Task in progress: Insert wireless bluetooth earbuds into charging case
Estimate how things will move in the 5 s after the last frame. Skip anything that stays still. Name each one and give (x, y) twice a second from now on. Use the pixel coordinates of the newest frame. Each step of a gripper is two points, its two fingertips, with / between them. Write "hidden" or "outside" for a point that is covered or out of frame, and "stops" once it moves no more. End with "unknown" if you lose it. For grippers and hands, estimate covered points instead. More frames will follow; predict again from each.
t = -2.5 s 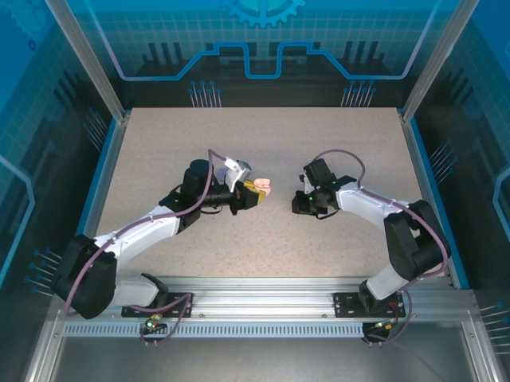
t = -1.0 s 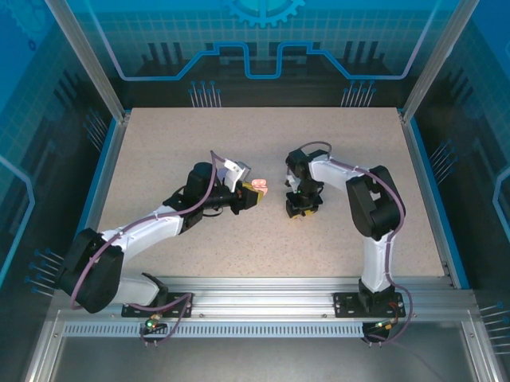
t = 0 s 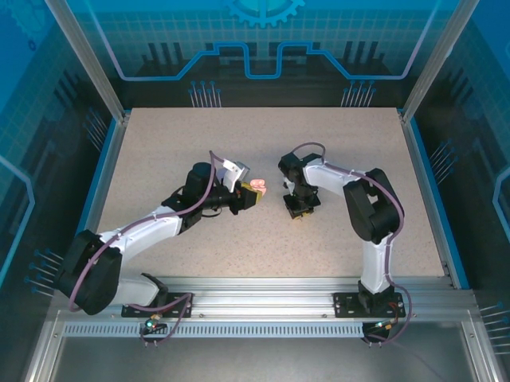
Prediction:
pink charging case: (257, 188) (257, 188) (257, 187) (261, 187) (266, 186) (270, 183) (269, 179) stops
small pink earbud: (300, 218) (307, 217) hidden hidden hidden (275, 174) (272, 173) (270, 174) stops
robot's left gripper: (256, 187)/(259, 190) (256, 187)/(259, 190) (256, 187)/(260, 190) (259, 189)/(262, 191) (266, 185)/(269, 188) (271, 183)/(273, 186) (271, 178)/(273, 182) stops
robot's right gripper: (300, 217)/(304, 216) (305, 215)/(309, 214) (301, 205)/(305, 206) (293, 184)/(297, 185) (287, 173)/(290, 173) (279, 169)/(282, 168) (276, 166)/(279, 165) (273, 169)/(276, 166) stops

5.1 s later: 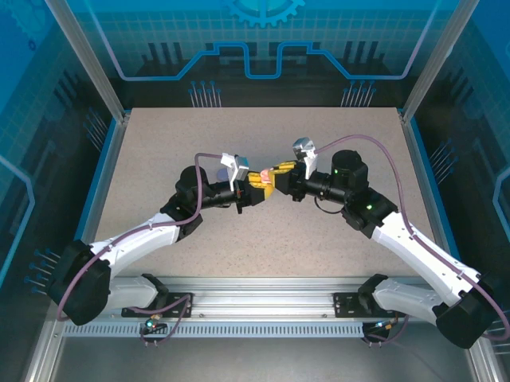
robot's left gripper: (270, 177)/(272, 182) (270, 178)/(272, 183) (269, 180)/(272, 185) (270, 178)/(272, 183) (270, 179)/(272, 184) (269, 181)/(271, 185) (269, 181)/(271, 186) (272, 184)/(273, 189) (271, 183)/(273, 188) (269, 182)/(271, 187) (263, 186)/(265, 190)
robot's right gripper: (272, 172)/(275, 169) (271, 175)/(275, 172) (270, 179)/(275, 175) (267, 180)/(276, 172) (272, 173)/(285, 166) (279, 178)/(290, 173) (280, 181)/(291, 176) (278, 181)/(290, 174) (282, 178)/(296, 171) (302, 175)/(318, 171) (308, 191)/(317, 190)

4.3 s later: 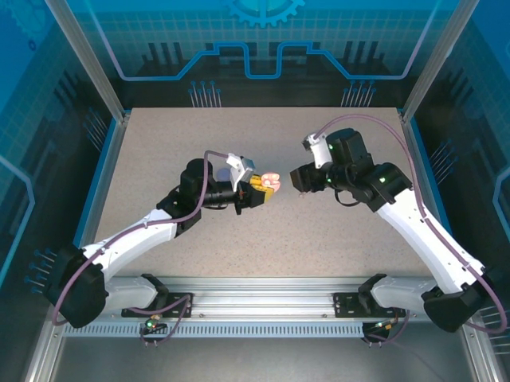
robot's right gripper: (296, 174)/(312, 168) (303, 187)/(316, 184) (309, 190)/(314, 189) (307, 188)/(311, 187) (309, 193)/(314, 192) (311, 196)/(316, 195) (301, 189)/(311, 187) (299, 193)/(309, 190) (300, 194)/(308, 191) (300, 194)/(307, 192) (305, 193)/(310, 192)

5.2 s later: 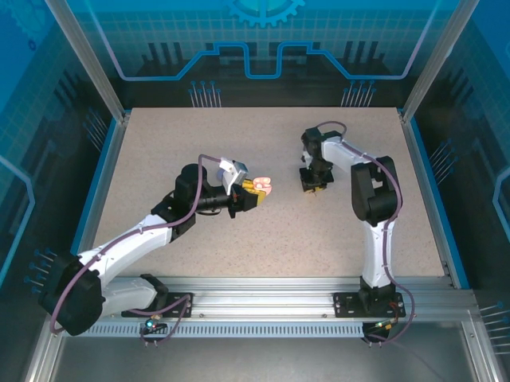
pink charging case: (262, 186) (262, 187) (261, 187) (261, 187) (261, 187) (261, 185) (263, 182) (264, 179) (266, 175) (268, 170) (268, 171)
small pink earbud: (265, 185) (264, 185) (264, 185) (264, 185) (264, 185) (264, 184) (265, 181) (267, 178) (268, 175) (270, 170) (270, 171)
robot's left gripper: (261, 185)/(263, 190) (260, 186)/(263, 191) (260, 186)/(263, 190) (260, 186)/(263, 191) (260, 186)/(263, 191) (260, 186)/(263, 190) (260, 180)/(264, 183) (263, 179)/(266, 183) (265, 177)/(268, 181) (267, 171)/(270, 176) (266, 170)/(269, 175)
robot's right gripper: (311, 191)/(316, 191) (312, 192)/(322, 191) (312, 192)/(321, 190) (312, 192)/(318, 191) (313, 192)/(318, 191) (317, 184)/(321, 184) (310, 173)/(313, 175) (295, 164)/(299, 165) (284, 162)/(288, 163) (278, 165)/(282, 166) (276, 167)/(279, 167)

